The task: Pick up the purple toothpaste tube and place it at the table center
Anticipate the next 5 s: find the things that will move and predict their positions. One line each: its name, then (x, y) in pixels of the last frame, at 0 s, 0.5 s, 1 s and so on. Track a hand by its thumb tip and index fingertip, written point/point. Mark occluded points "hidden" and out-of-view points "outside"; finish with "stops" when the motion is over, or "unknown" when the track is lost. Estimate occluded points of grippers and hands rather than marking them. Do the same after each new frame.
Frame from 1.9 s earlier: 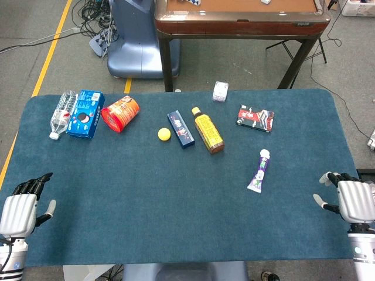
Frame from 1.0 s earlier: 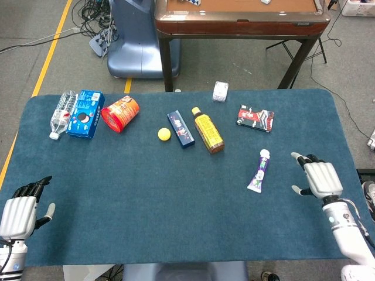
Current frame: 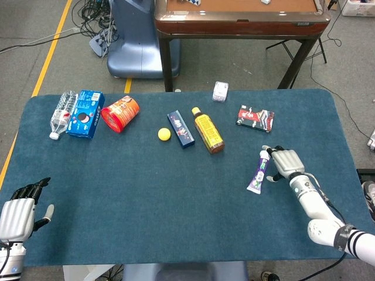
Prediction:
purple toothpaste tube: (259, 173) (258, 173) (248, 176) (236, 181) (236, 181) (236, 181) (236, 181) (235, 177) (221, 179) (194, 183) (173, 180)
left hand: (52, 205)/(50, 178) (51, 207)/(50, 179) (48, 208)/(46, 180) (44, 209)/(40, 181) (43, 210)/(40, 182) (43, 212)/(40, 184) (42, 212)/(39, 184) (53, 207)/(53, 178) (77, 195)/(82, 165) (110, 183)/(113, 158) (133, 180)/(126, 163)
right hand: (267, 177)/(263, 147) (267, 178)/(263, 148) (249, 183)/(239, 152) (232, 195)/(219, 166) (240, 190)/(230, 165) (242, 187)/(236, 168) (241, 185)/(236, 170) (238, 182)/(233, 167) (224, 184)/(218, 168) (197, 188)/(191, 171) (177, 185)/(171, 168)

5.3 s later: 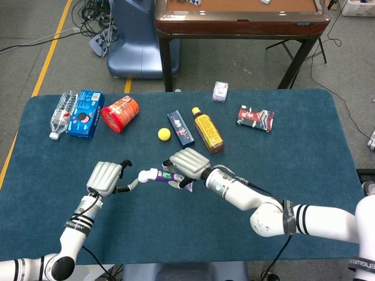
purple toothpaste tube: (166, 177) (163, 176) (166, 178) (170, 181) (170, 189) (152, 196) (140, 196) (135, 194) (133, 192) stops
left hand: (138, 180)/(131, 164) (140, 180)/(134, 164) (141, 177)/(136, 161) (128, 169)/(122, 149) (105, 160)/(106, 138) (119, 163)/(122, 139) (129, 164)/(128, 137) (133, 167)/(132, 137) (136, 170)/(138, 139) (140, 174)/(143, 141) (144, 178)/(147, 144)
right hand: (169, 183)/(163, 166) (167, 181)/(162, 165) (168, 183)/(162, 167) (172, 187)/(167, 170) (172, 195)/(168, 178) (154, 202)/(151, 185) (142, 202)/(140, 186) (137, 200)/(135, 184) (135, 198)/(133, 182) stops

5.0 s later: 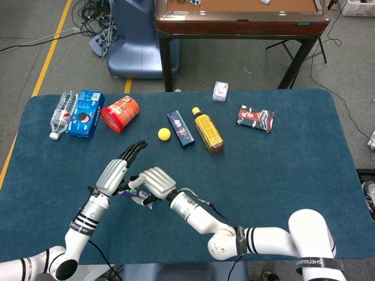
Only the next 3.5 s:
purple toothpaste tube: (132, 193) (132, 193) (132, 194) (146, 193) (164, 193) (178, 194) (176, 196) (174, 197)
left hand: (144, 178)/(147, 144) (145, 180)/(147, 146) (146, 181)/(147, 147) (136, 175)/(137, 142) (125, 168)/(126, 137) (120, 166)/(118, 136) (115, 166)/(113, 137) (96, 170)/(85, 135)
right hand: (133, 198)/(131, 181) (132, 198)/(130, 181) (132, 199)/(130, 182) (147, 198)/(142, 182) (166, 197)/(158, 183) (181, 197)/(170, 184) (185, 196)/(165, 172) (217, 181)/(206, 153)

